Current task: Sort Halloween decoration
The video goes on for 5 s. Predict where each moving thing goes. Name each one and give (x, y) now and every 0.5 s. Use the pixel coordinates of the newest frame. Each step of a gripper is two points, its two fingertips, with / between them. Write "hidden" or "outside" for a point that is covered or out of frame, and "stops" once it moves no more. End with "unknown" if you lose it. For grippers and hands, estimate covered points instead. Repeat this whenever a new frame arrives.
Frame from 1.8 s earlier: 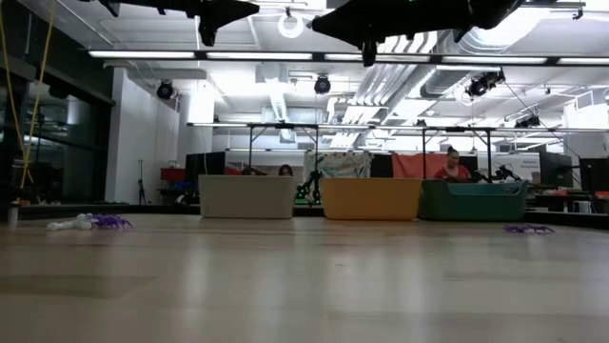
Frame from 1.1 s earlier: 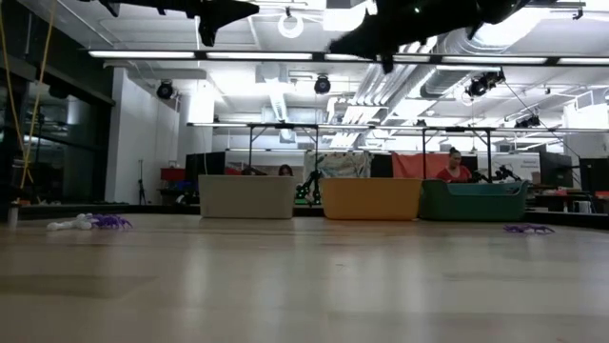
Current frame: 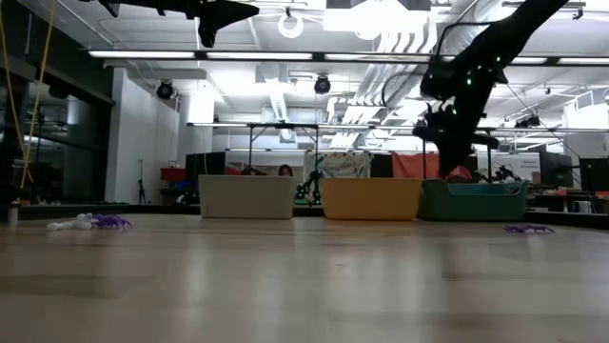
small white toy bone: (61, 226) (61, 226) (61, 226) (61, 226) (61, 226) (61, 226) (84, 182) (112, 128) (135, 84) hidden hidden
robot's left gripper: (259, 11)/outside (259, 11)/outside (259, 11)/outside (194, 87)/(194, 71) (82, 170)/(100, 164) (49, 223)/(73, 219) (36, 236)/(57, 235) (51, 208)/(52, 208) (230, 40)/(230, 40) (285, 21)/(285, 21) (294, 46)/(294, 46)
robot's right gripper: (442, 176)/(442, 176) (366, 57)/(366, 57) (347, 14)/(347, 22) (348, 28)/(351, 43) (352, 42)/(355, 56) (355, 51)/(359, 64) (356, 52)/(360, 66) (357, 54)/(360, 67) (356, 49)/(358, 62) outside/(345, 10) outside

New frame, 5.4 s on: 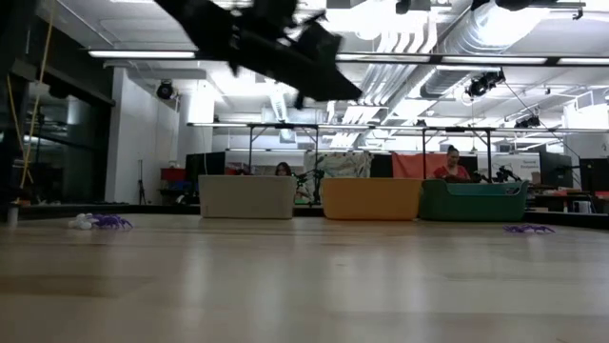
small white toy bone: (81, 225) (81, 225) (81, 225) (81, 225) (81, 225) (81, 225) (81, 225) (81, 225) (81, 225) (80, 225) (102, 219)
robot's left gripper: (361, 97)/(361, 97) (430, 121)/(430, 121) (442, 156)/(442, 156) (420, 160)/(430, 158) (367, 108)/(376, 107) (315, 93)/(319, 86) (201, 90)/(195, 82) (104, 180)/(87, 177) (99, 219)/(71, 220) (85, 237)/(59, 238) (84, 227)/(82, 227)
robot's right gripper: outside outside outside outside outside outside outside outside outside/(354, 4) outside/(354, 8) outside/(354, 10)

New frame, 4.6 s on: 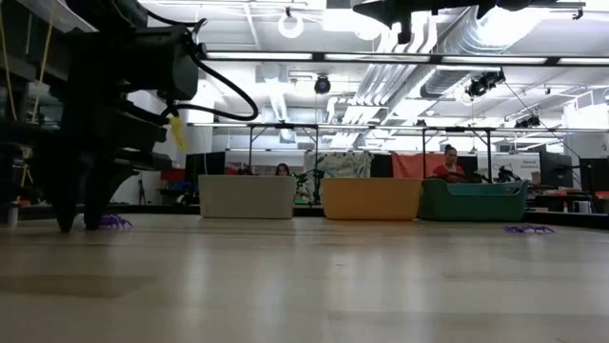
small white toy bone: (80, 225) (108, 217) (114, 229) (114, 229) (114, 229) (114, 229) (117, 226) (120, 222) (124, 219) hidden hidden
robot's left gripper: (80, 237)/(61, 238) (106, 216)/(105, 216) (207, 160)/(207, 160) (145, 166)/(139, 162) (140, 191)/(121, 186) (127, 211)/(108, 210) (125, 238)/(104, 242) (103, 247)/(96, 249) (109, 231)/(109, 231) (229, 144)/(229, 144) (282, 2)/(282, 2)
robot's right gripper: outside/(354, 9) outside/(354, 10) outside/(353, 10) (349, 1)/(353, 15) (348, 12)/(353, 26) (348, 17)/(353, 30) (348, 20)/(353, 32) (348, 21)/(353, 34) (348, 22)/(353, 35) (349, 23)/(353, 35) outside/(346, 12)

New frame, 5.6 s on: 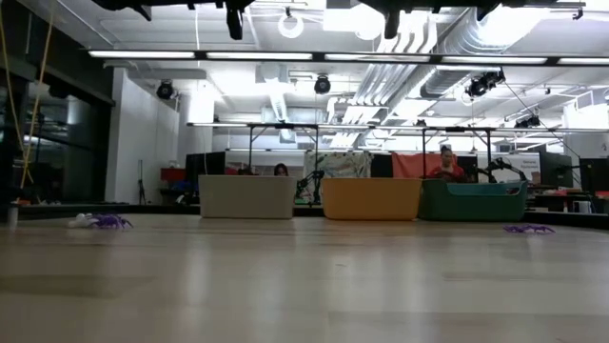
robot's left gripper: outside outside outside (339, 29)/(339, 29) (429, 105)/(429, 105) (442, 155)/(443, 155) (425, 154)/(436, 149) (339, 111)/(345, 109) (340, 96)/(340, 96) (274, 22)/(274, 22) outside
robot's right gripper: outside outside outside outside outside outside outside outside outside outside (347, 2)/(347, 2)

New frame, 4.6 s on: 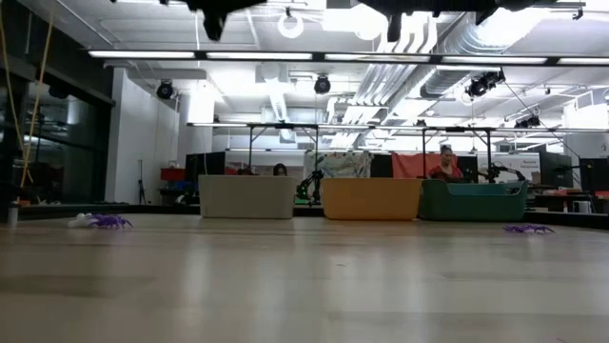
robot's left gripper: (267, 1)/(267, 1) outside outside outside (177, 104)/(181, 91) (85, 191)/(88, 182) (96, 201)/(96, 201) (87, 216)/(87, 216) (26, 170)/(26, 169) outside outside
robot's right gripper: outside (347, 0)/(347, 0) (347, 0)/(347, 0) (347, 1)/(347, 1) (347, 11)/(347, 11) (347, 30)/(347, 30) (348, 32)/(348, 32) (349, 36)/(349, 36) (350, 38)/(350, 38) stops

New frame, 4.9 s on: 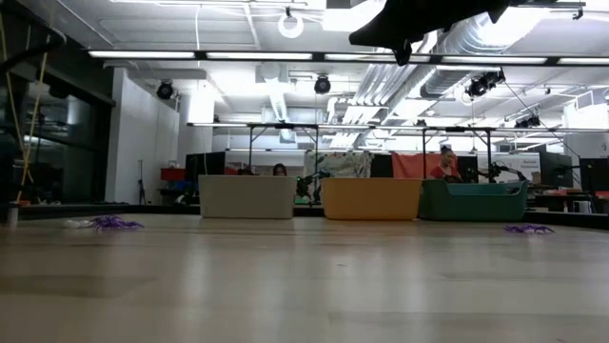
robot's left gripper: outside outside outside outside outside outside outside (43, 201)/(43, 201) (248, 91)/(248, 91) (302, 29)/(302, 29) (313, 22)/(313, 22)
robot's right gripper: (351, 42)/(351, 42) (351, 42)/(351, 42) (353, 48)/(353, 48) (353, 49)/(353, 49) (353, 49)/(353, 49) (353, 49)/(353, 49) (353, 50)/(353, 50) (353, 49)/(353, 49) (349, 37)/(349, 37) outside outside

